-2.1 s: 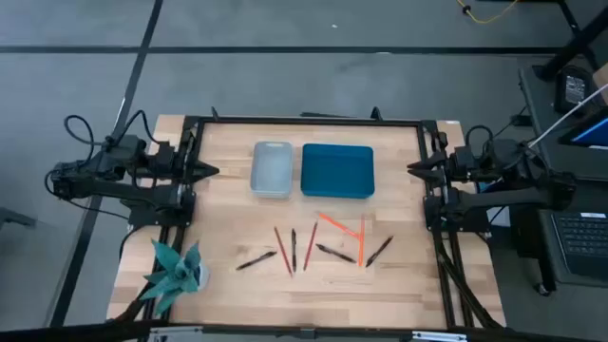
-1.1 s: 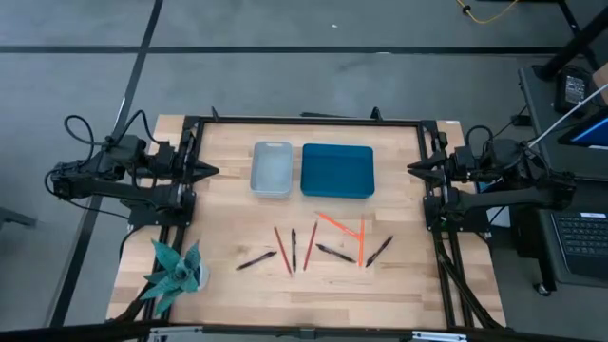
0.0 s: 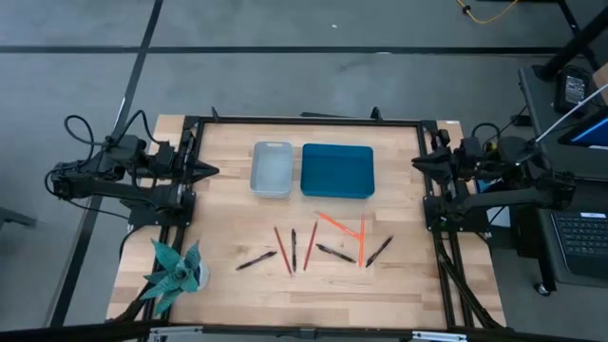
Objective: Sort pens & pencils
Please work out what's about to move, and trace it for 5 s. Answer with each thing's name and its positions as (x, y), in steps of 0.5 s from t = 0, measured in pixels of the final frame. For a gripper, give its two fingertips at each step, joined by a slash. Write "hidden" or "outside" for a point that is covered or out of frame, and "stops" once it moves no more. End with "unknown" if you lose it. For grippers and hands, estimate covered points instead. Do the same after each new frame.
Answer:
robot's left gripper: (222, 172)/(222, 172) (222, 171)/(222, 171) (222, 170)/(222, 170) (228, 165)/(228, 165) (228, 163)/(228, 163) (230, 185)/(230, 185) (230, 205)/(230, 205) (230, 207)/(230, 207) (228, 208)/(228, 208) stops
robot's right gripper: (412, 164)/(411, 161) (409, 189)/(407, 186) (361, 206)/(360, 204) (351, 201)/(351, 199) (371, 186)/(373, 184) (371, 205)/(372, 202) (353, 226)/(353, 224) (350, 233)/(351, 232) (352, 245)/(352, 243) (352, 248)/(353, 246) (351, 231)/(352, 229)

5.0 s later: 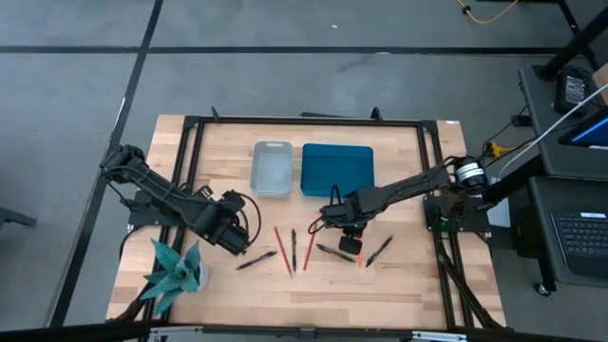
robot's right gripper: (351, 231)/(352, 229) (347, 232)/(347, 230) (345, 232)/(346, 229) (339, 231)/(340, 225) stops

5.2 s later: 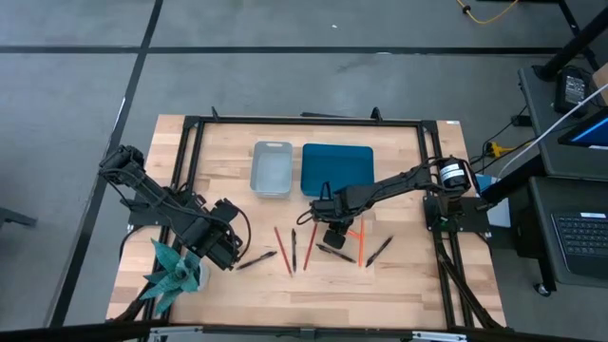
orange pencil: (339, 225) (340, 226) (341, 227) (343, 228) (343, 229) (344, 221) (346, 199) (344, 178) (339, 166) stops
robot's right gripper: (338, 230)/(340, 226) (339, 229)/(340, 227) (339, 229)/(340, 227) (342, 231)/(343, 229) (343, 230)/(344, 228) (343, 221)/(344, 219) (343, 199)/(344, 197) (342, 177)/(342, 175) (334, 165)/(334, 163) (339, 168)/(339, 166) (339, 170)/(339, 168)

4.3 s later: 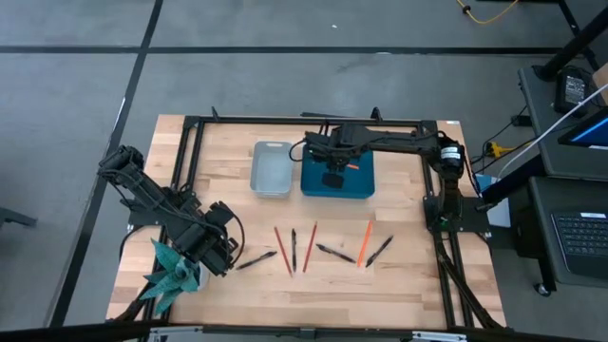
robot's left gripper: (218, 221)/(218, 221) (216, 218)/(216, 218) (216, 218)/(216, 218) (216, 218)/(216, 218) (216, 218)/(216, 218) (216, 218)/(216, 218) (216, 220)/(216, 220) (219, 218)/(219, 218) (223, 213)/(223, 213) (224, 212)/(224, 212) (220, 208)/(220, 208)
robot's right gripper: (335, 164)/(336, 162) (338, 170)/(338, 168) (338, 170)/(339, 167) (338, 173)/(340, 166) (340, 180)/(342, 174) (339, 221)/(340, 214) (343, 240)/(345, 232) (352, 238)/(356, 232) (364, 237)/(370, 233) (363, 236)/(369, 234) (359, 236)/(366, 237)

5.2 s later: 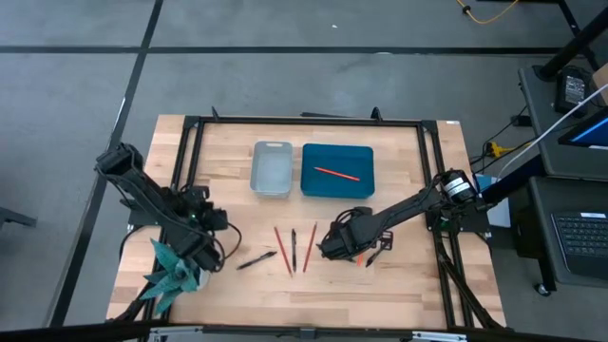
robot's left gripper: (211, 201)/(211, 201) (205, 192)/(205, 192) (205, 192)/(205, 192) (213, 192)/(213, 192) (235, 170)/(235, 170) (257, 156)/(257, 156) (259, 164)/(259, 164) stops

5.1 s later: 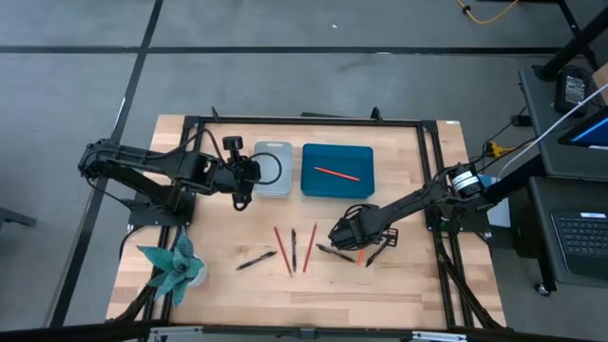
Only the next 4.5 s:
orange pencil: (365, 241) (368, 242) (368, 242) (367, 242) (367, 242) (366, 241) (364, 237) (358, 219) (351, 188) (352, 173)
robot's left gripper: (256, 163)/(256, 163) (255, 163)/(255, 163) (255, 163)/(255, 163) (255, 163)/(255, 163) (255, 163)/(255, 163) (255, 163)/(255, 163) (250, 175)/(250, 175) (245, 187)/(245, 187) (247, 200)/(247, 200) (249, 202)/(249, 202)
robot's right gripper: (368, 236)/(372, 237) (369, 237)/(371, 237) (369, 236)/(370, 237) (369, 236)/(370, 236) (369, 235)/(370, 235) (368, 230)/(368, 231) (367, 230)/(368, 230) (358, 203)/(359, 204) (352, 174)/(352, 175) (349, 157)/(349, 157)

